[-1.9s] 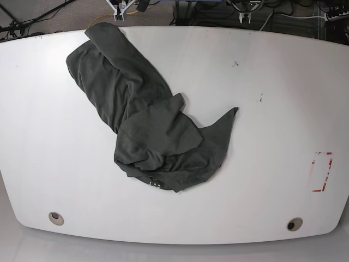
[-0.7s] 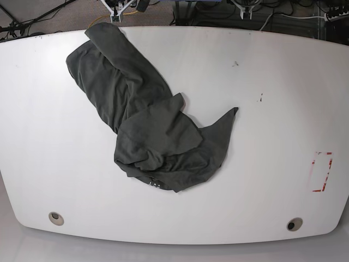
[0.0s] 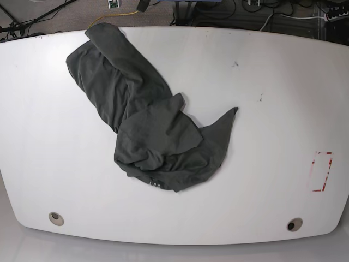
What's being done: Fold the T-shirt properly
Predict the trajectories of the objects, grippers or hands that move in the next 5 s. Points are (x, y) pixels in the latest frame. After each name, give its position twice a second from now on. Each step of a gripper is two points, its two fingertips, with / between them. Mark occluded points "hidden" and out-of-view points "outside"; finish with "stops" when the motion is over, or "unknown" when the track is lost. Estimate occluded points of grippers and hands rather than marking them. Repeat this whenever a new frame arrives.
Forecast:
dark grey T-shirt: (146, 117) (146, 117) (146, 117) (146, 117) (146, 117) (146, 117) (146, 117) (146, 117) (147, 117) (148, 117) (151, 127)
robot's left gripper: outside outside outside (282, 19)/(267, 17) (282, 30)/(267, 29) (282, 38)/(267, 36) (284, 54)/(268, 53) (282, 66)/(267, 65) (282, 80)/(267, 79) (277, 91)/(263, 91) (249, 102)/(233, 99)
robot's right gripper: outside outside outside (109, 25)/(95, 26) (108, 74)/(95, 76) (114, 120)/(101, 123) (131, 155)/(119, 159) (134, 176)/(118, 181) (133, 169)/(120, 172) (130, 180)/(129, 180) (160, 220)/(159, 221)

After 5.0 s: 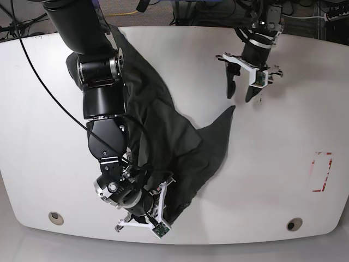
dark grey T-shirt: (151, 127) (158, 159) (163, 193) (164, 201) (164, 200) (164, 200) (169, 196) (185, 200) (219, 215) (221, 200) (195, 151)
robot's left gripper: (249, 102)/(233, 99) (218, 105)/(203, 99) (207, 106)/(193, 99) (206, 124)/(188, 118) (194, 139)/(171, 132) (179, 146)/(165, 141) (200, 144)/(199, 144) (265, 174)/(264, 174) (332, 209)/(331, 209) (327, 184)/(326, 184) (312, 132)/(311, 132)
robot's right gripper: (160, 220)/(159, 221) outside outside outside outside outside outside outside outside (72, 237)/(71, 237) (77, 153)/(76, 153)

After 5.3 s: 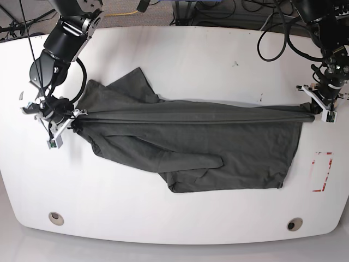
dark grey T-shirt: (200, 136) (203, 124) (208, 122) (212, 119) (217, 116) (217, 116) (217, 115) (213, 108) (207, 101) (202, 99) (197, 107)
robot's left gripper: (319, 117)/(318, 117) (320, 96)/(319, 96) (327, 83)/(327, 83) (327, 82)/(326, 81) (327, 81)/(326, 81) (327, 81)/(326, 81) (327, 82)/(326, 82) (323, 88)/(322, 88) (327, 82)/(327, 82) (336, 85)/(335, 85) (319, 111)/(318, 111)
robot's right gripper: (73, 128)/(72, 128) (80, 114)/(74, 114) (78, 103)/(62, 102) (97, 92)/(82, 91) (104, 88)/(88, 87) (115, 86)/(100, 85) (113, 81)/(112, 81) (104, 66)/(103, 66) (100, 53)/(99, 54) (82, 58)/(81, 58) (75, 95)/(74, 95)

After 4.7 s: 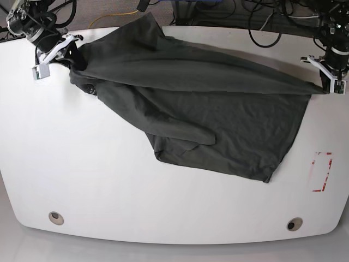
dark grey T-shirt: (200, 97) (195, 114) (191, 132) (187, 150) (188, 185) (204, 224) (200, 226) (166, 176) (175, 146) (181, 127) (183, 117)
robot's left gripper: (330, 96)/(329, 96) (323, 125)/(322, 125) (315, 153)/(314, 153) (301, 183)/(300, 183) (307, 230)/(306, 230) outside (348, 259)/(347, 259) (326, 192)/(325, 191) (325, 123)/(324, 123) (320, 75)/(319, 75) (325, 56)/(325, 56)
robot's right gripper: (81, 72)/(80, 72) (74, 108)/(73, 108) (74, 142)/(73, 142) (81, 178)/(80, 179) (72, 232)/(71, 232) outside (41, 255)/(40, 256) (57, 182)/(56, 182) (67, 122)/(65, 123) (68, 87)/(67, 87) (77, 69)/(76, 69)

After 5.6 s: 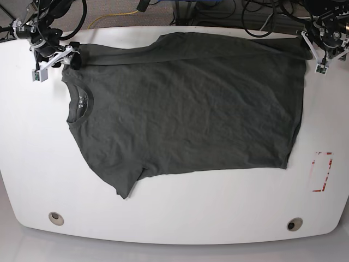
dark grey T-shirt: (184, 105) (184, 105) (184, 105) (184, 105) (184, 105) (184, 105) (184, 105) (185, 105) (186, 103) (187, 102) (190, 151)
robot's left gripper: (330, 59)/(313, 53) (329, 83)/(311, 77) (328, 129)/(309, 125) (314, 146)/(295, 143) (313, 151)/(295, 150) (311, 157)/(293, 158) (300, 152)/(283, 153) (293, 151)/(285, 152) (289, 145)/(288, 145) (297, 151)/(296, 151) (316, 198)/(315, 198)
robot's right gripper: (75, 70)/(59, 68) (69, 101)/(54, 100) (70, 133)/(55, 130) (76, 152)/(64, 147) (85, 152)/(74, 145) (102, 156)/(91, 151) (100, 154)/(93, 151) (99, 153)/(94, 151) (101, 143)/(100, 143) (91, 153)/(91, 153) (73, 200)/(72, 200)

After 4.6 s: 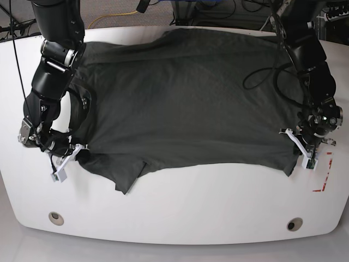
dark grey T-shirt: (187, 102) (191, 164) (185, 232) (185, 200) (185, 170) (184, 152) (183, 134) (183, 130) (183, 126) stops
robot's left gripper: (300, 161)/(299, 161) (321, 208)/(321, 208) outside (348, 225)/(348, 225) (326, 161)/(326, 161) (321, 118)/(320, 118) (316, 97)/(316, 97) (319, 84)/(310, 82) (322, 112)/(303, 108) (317, 116)/(298, 113) (305, 114)/(292, 112)
robot's right gripper: (86, 162)/(86, 162) (67, 214)/(67, 214) outside (40, 227)/(39, 227) (62, 161)/(61, 161) (70, 113)/(70, 113) (73, 95)/(73, 95) (75, 85)/(67, 85) (75, 85)/(68, 85) (77, 91)/(70, 91) (83, 89)/(75, 90)

